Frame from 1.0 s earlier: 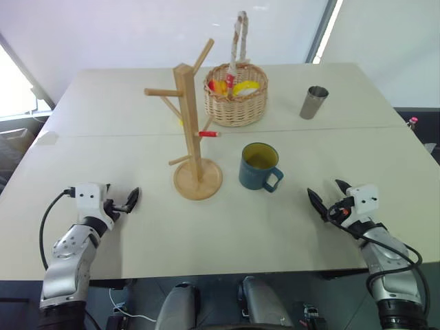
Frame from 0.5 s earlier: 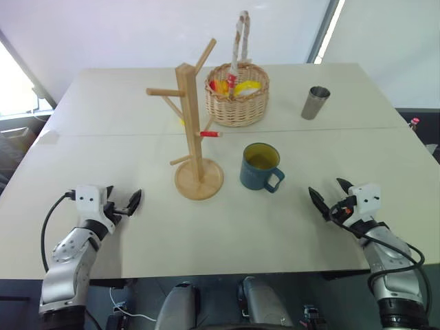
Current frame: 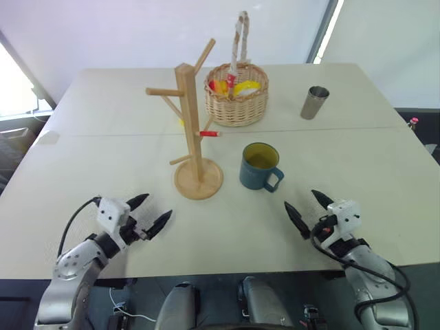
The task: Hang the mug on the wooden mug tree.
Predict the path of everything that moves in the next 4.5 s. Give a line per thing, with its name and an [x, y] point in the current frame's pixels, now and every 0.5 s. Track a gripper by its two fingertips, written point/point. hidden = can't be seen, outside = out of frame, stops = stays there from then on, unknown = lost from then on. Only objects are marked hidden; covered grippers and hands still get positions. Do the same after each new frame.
blue mug with yellow-green interior: [261, 167] [261, 167] [262, 168] [261, 173] [251, 176] [231, 169] [212, 163] [204, 161] [207, 163] [208, 161]
left gripper: [149, 194]/[172, 210] [194, 201]/[210, 230] [200, 198]/[217, 228] [200, 198]/[217, 228] [194, 194]/[211, 223] [180, 185]/[199, 213] [166, 175]/[186, 202] [161, 171]/[181, 198] [159, 169]/[180, 194] [120, 179]/[147, 187]
right gripper: [285, 201]/[311, 190] [265, 183]/[296, 175] [273, 179]/[304, 172] [274, 178]/[293, 174] [267, 171]/[271, 169] [246, 153]/[250, 150] [226, 136]/[229, 131] [216, 132]/[220, 124] [237, 127]/[252, 96] [267, 158]/[289, 141]

